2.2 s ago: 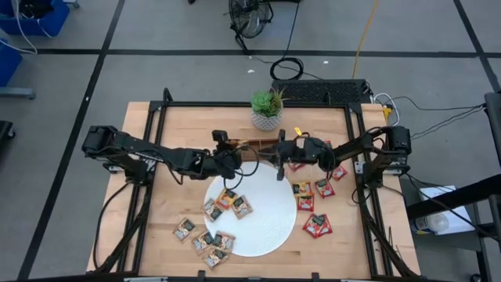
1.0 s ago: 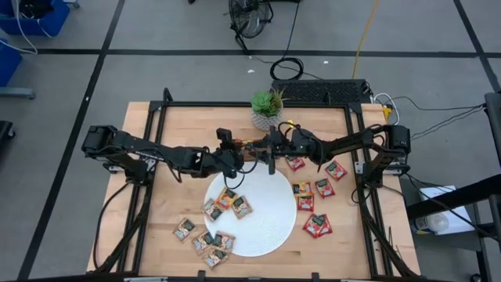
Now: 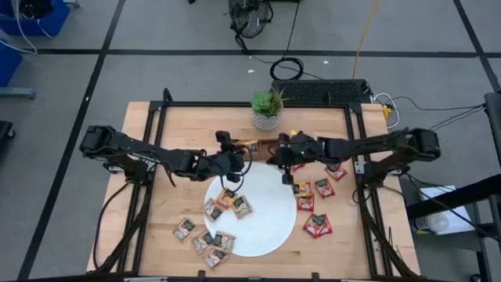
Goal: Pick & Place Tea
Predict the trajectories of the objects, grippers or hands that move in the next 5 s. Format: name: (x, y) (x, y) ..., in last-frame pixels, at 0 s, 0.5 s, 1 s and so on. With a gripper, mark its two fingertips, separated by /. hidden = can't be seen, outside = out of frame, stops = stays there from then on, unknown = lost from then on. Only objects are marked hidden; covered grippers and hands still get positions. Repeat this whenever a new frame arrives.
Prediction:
robot's right gripper: (266, 162)/(266, 162) (258, 148)/(258, 145) (254, 154)/(254, 144) (249, 153)/(249, 147) (249, 151)/(249, 150) (262, 154)/(262, 153) (260, 151)/(260, 149) (257, 156)/(256, 148) (252, 154)/(252, 149) (252, 151)/(252, 151) (253, 154)/(253, 154)

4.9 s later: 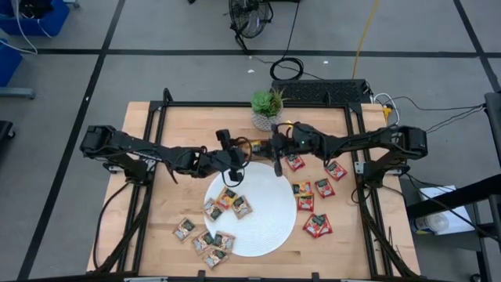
yellow tea packet: (254, 146) (260, 157) (259, 167) (259, 173) (257, 173) (256, 173) (255, 173) (254, 168) (251, 159) (247, 152) (240, 147)
robot's left gripper: (247, 141)/(250, 152) (247, 138)/(252, 154) (257, 151)/(258, 164) (262, 161)/(260, 172) (264, 164)/(263, 175) (266, 164)/(265, 175) (266, 168)/(266, 172) (266, 171)/(266, 171) (266, 165)/(266, 165) (250, 149)/(250, 149) (233, 146)/(233, 146)
robot's right gripper: (253, 152)/(253, 152) (262, 157)/(262, 157) (267, 172)/(267, 172) (265, 175)/(265, 175) (262, 175)/(262, 175) (262, 176)/(262, 176) (261, 175)/(261, 175) (261, 175)/(261, 175) (266, 170)/(266, 163) (270, 167)/(270, 156) (264, 159)/(265, 147)

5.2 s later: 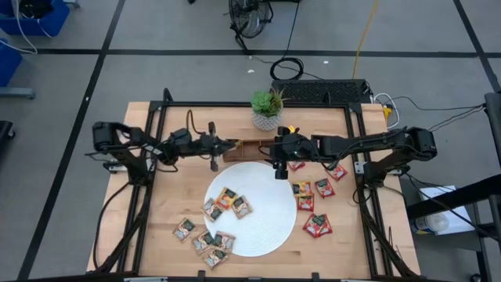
robot's left gripper: (236, 145)/(236, 145) (242, 146)/(242, 146) (242, 144)/(242, 145) (241, 138)/(241, 142) (247, 152)/(247, 154) (242, 160)/(242, 160) (242, 161)/(242, 161) (234, 150)/(234, 150) (236, 150)/(236, 150) (232, 145)/(232, 146) (240, 149)/(240, 149)

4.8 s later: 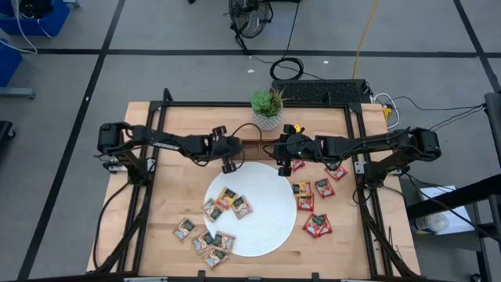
yellow tea packet: (227, 198) (227, 198) (227, 198) (228, 198) (228, 197) (229, 197) (229, 194) (233, 175) (233, 152) (233, 146) (234, 146)
robot's left gripper: (235, 147)/(236, 148) (239, 172)/(239, 172) (225, 189)/(223, 200) (226, 195)/(223, 207) (228, 196)/(225, 208) (226, 201)/(224, 209) (226, 205)/(226, 205) (232, 180)/(232, 180) (230, 155)/(230, 155) (235, 148)/(235, 148) (235, 146)/(235, 150)
robot's right gripper: (268, 153)/(270, 143) (269, 159)/(270, 149) (268, 165)/(268, 155) (266, 165)/(267, 154) (266, 165)/(267, 154) (266, 168)/(266, 157) stops

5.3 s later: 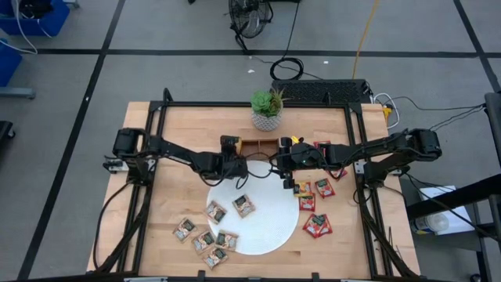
robot's left gripper: (236, 145)/(235, 152) (236, 143)/(236, 152) (231, 133)/(232, 135) (235, 146)/(235, 146) (233, 154)/(233, 154) (233, 153)/(233, 153) (234, 156)/(234, 156) (232, 149)/(232, 149) (233, 145)/(233, 145) (234, 146)/(235, 147) (236, 140)/(236, 141)

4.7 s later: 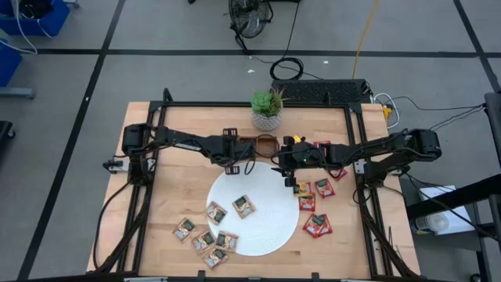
yellow tea packet: (301, 189) (301, 189) (301, 189) (301, 189) (301, 189) (301, 189) (301, 189) (297, 188) (281, 174) (269, 150) (263, 146)
robot's left gripper: (237, 148)/(237, 148) (241, 146)/(241, 147) (225, 150)/(226, 152) (222, 147)/(223, 150) (222, 147)/(223, 150) (223, 146)/(223, 149) (223, 146)/(223, 149) (223, 146)/(223, 149) (223, 145)/(223, 148) (231, 140)/(232, 145) (250, 140)/(252, 151)
robot's right gripper: (270, 167)/(270, 157) (272, 167)/(272, 157) (292, 185)/(292, 176) (305, 182)/(309, 175) (304, 185)/(310, 182) (303, 187)/(308, 184) (305, 187)/(307, 184) (300, 180)/(300, 180) (286, 166)/(286, 166) (277, 144)/(277, 144) (265, 141)/(265, 141)

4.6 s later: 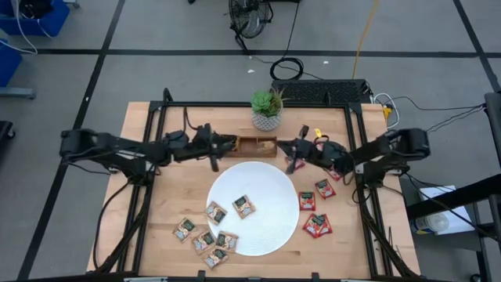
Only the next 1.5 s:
robot's left gripper: (236, 138)/(238, 144) (250, 141)/(252, 153) stops

